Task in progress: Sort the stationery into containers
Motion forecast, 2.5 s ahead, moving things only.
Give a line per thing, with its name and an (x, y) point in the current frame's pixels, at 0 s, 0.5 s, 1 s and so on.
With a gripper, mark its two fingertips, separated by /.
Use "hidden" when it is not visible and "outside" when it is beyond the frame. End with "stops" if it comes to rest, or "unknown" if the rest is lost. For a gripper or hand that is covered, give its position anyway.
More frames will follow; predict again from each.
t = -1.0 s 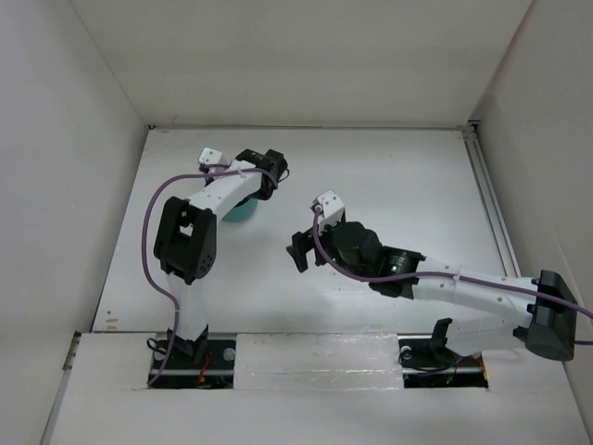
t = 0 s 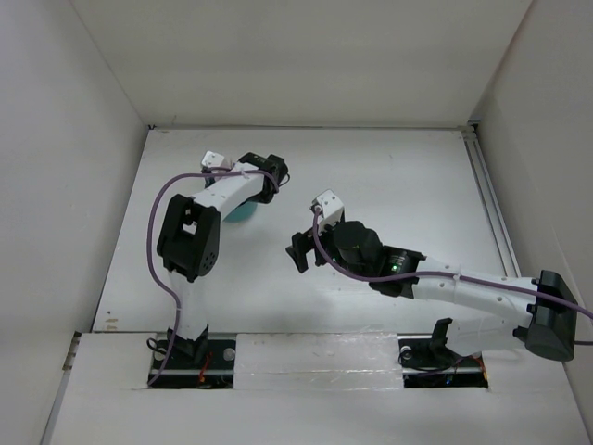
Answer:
robot's left gripper: (214, 196)/(217, 190) (216, 198)/(220, 191) (213, 204)/(221, 190) (200, 203)/(213, 174) (184, 191)/(207, 158) (149, 227)/(174, 197)
robot's right gripper: (286, 247)/(314, 228) (286, 247)/(313, 228) (285, 249)/(312, 229) (285, 250)/(311, 230) (314, 215)/(348, 203) (401, 205)/(436, 204)

